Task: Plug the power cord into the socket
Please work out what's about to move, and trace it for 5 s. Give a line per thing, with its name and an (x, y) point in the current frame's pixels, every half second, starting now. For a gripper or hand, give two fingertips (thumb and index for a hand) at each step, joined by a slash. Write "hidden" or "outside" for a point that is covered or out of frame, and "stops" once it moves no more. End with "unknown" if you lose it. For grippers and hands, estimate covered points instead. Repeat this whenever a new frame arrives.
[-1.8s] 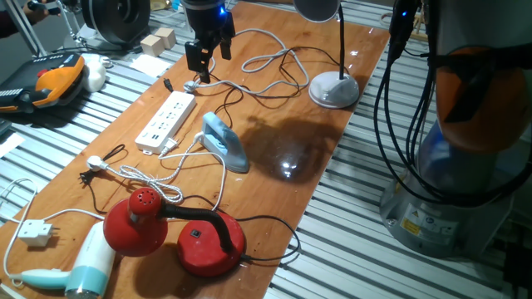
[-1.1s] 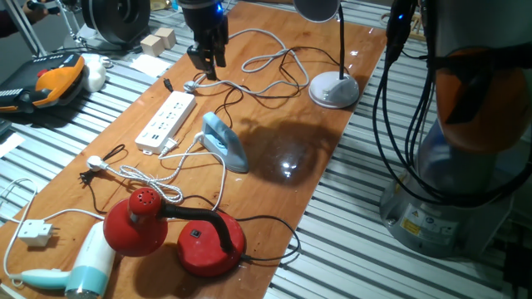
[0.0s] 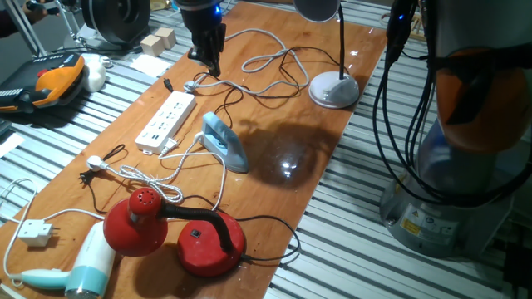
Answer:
white power plug: (96, 164) (96, 164) (96, 164) (111, 171) (128, 174) (124, 176) (125, 167) (134, 142) (143, 116) (136, 139) (130, 162)
black power plug: (86, 176) (86, 176) (86, 176) (100, 183) (115, 187) stops
human hand: outside outside (70, 155)/(85, 147) (102, 166)/(117, 164) (117, 169)/(134, 167) (115, 171)/(130, 170) (117, 164)/(132, 162) (129, 144)/(143, 138) (140, 124)/(154, 113) (130, 142)/(144, 135) (121, 160)/(134, 157)
gripper: (215, 73)/(215, 73) (216, 72)/(216, 72) (215, 70)/(215, 70) (215, 60)/(215, 60) (215, 53)/(215, 53) (209, 44)/(209, 44) (208, 44)/(208, 44) (210, 43)/(210, 43) (210, 41)/(210, 41) stops

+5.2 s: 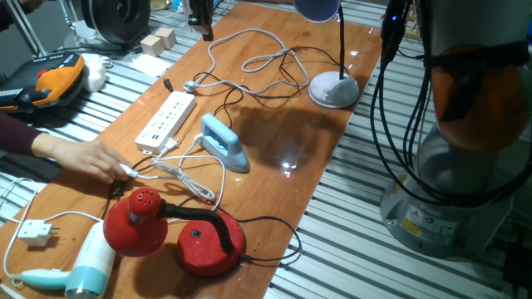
white power plug: (127, 171) (122, 173) (124, 171) (118, 172) (100, 179) (96, 183) (96, 181) (95, 184) (92, 186) (87, 187) (89, 177)
black power plug: (117, 189) (116, 193) (116, 192) (108, 194) (96, 200) (96, 200) (93, 202) (91, 203) (89, 205) stops
human hand: (117, 168)/(130, 166) (113, 167)/(130, 163) (115, 168)/(129, 165) (111, 168)/(124, 165) (93, 172)/(109, 168) (87, 178)/(101, 175) (87, 178)/(97, 183) (85, 179)/(94, 185) (82, 180)/(92, 184) (78, 181)/(88, 184) (81, 172)/(90, 177)

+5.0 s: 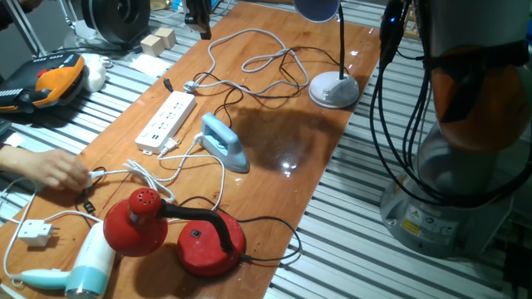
white power plug: (89, 177) (90, 179) (86, 186) stops
gripper: (207, 37)/(207, 37) (206, 36)/(206, 36) (205, 37)/(205, 37) (205, 38)/(205, 38) (203, 37)/(203, 37) (197, 41)/(197, 41) (181, 52)/(181, 52) (171, 67)/(171, 67) (168, 79)/(168, 79) (168, 85)/(168, 85) (171, 95)/(171, 95)

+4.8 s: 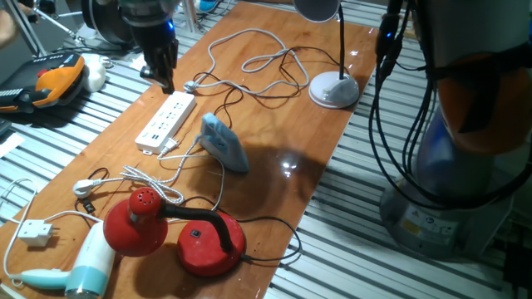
gripper: (170, 92)/(170, 92) (172, 98)/(172, 98) (172, 101)/(172, 101) (173, 104)/(173, 104) (174, 108)/(174, 108) (174, 108)/(174, 108) (174, 108)/(174, 108) (163, 116)/(163, 116) (145, 137)/(145, 137) (125, 154)/(125, 154) (123, 156)/(123, 156)

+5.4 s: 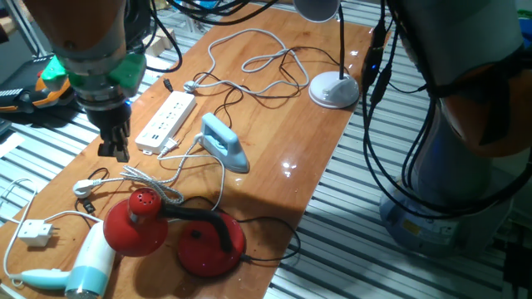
gripper: (123, 156)/(123, 156) (123, 156)/(123, 156) (111, 160)/(111, 160) (100, 171)/(100, 171) (87, 179)/(87, 179) (86, 180)/(86, 180) (86, 179)/(86, 179) (85, 180)/(85, 180) (80, 178)/(80, 178) (82, 172)/(82, 172) (80, 178)/(82, 173)

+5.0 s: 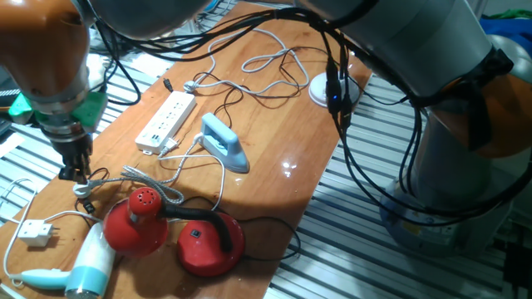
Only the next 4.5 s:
gripper: (80, 178)/(82, 173) (73, 188)/(81, 171) stops

